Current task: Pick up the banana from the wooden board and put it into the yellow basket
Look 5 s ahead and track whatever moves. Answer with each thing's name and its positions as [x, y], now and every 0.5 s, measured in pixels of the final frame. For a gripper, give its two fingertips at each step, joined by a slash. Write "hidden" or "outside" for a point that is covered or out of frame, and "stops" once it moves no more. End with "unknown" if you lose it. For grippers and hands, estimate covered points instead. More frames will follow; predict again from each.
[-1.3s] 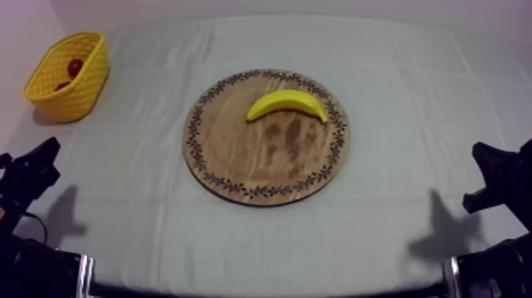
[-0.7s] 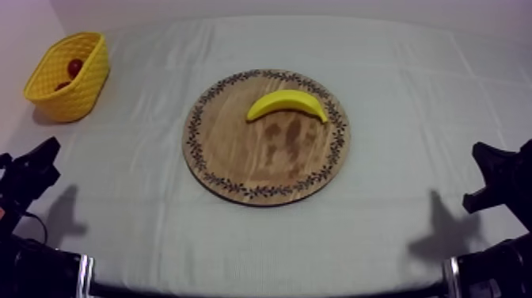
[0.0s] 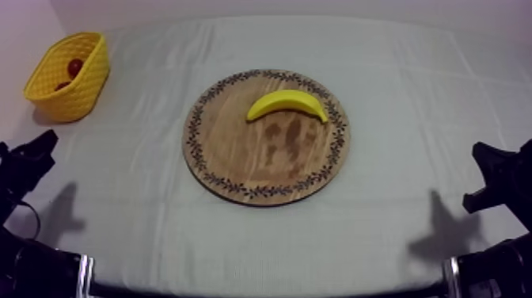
yellow banana: [288, 102] [288, 102] [288, 102] [288, 102] [288, 102] [288, 102] [288, 102] [288, 102] [287, 103] [286, 103] [260, 72]
left gripper: [54, 132]/[53, 161] [51, 51]/[51, 67] outside outside [318, 2]/[301, 0] [326, 45]/[307, 34] [313, 80]/[300, 72] [294, 109]/[298, 90] [296, 112]/[296, 93] [298, 115]/[294, 97] [270, 84]/[265, 67]

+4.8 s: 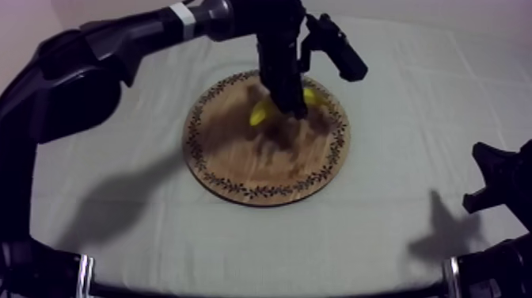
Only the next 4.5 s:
yellow banana: [286, 103] [222, 24] [113, 5] [65, 28] [61, 51] hidden hidden hidden hidden hidden
left gripper: [299, 117]/[293, 99] [226, 36]/[223, 19] outside [70, 22]/[51, 21] [50, 24]/[29, 28] [24, 3]/[1, 12] outside outside [37, 139]/[52, 169] [41, 142]/[55, 173]

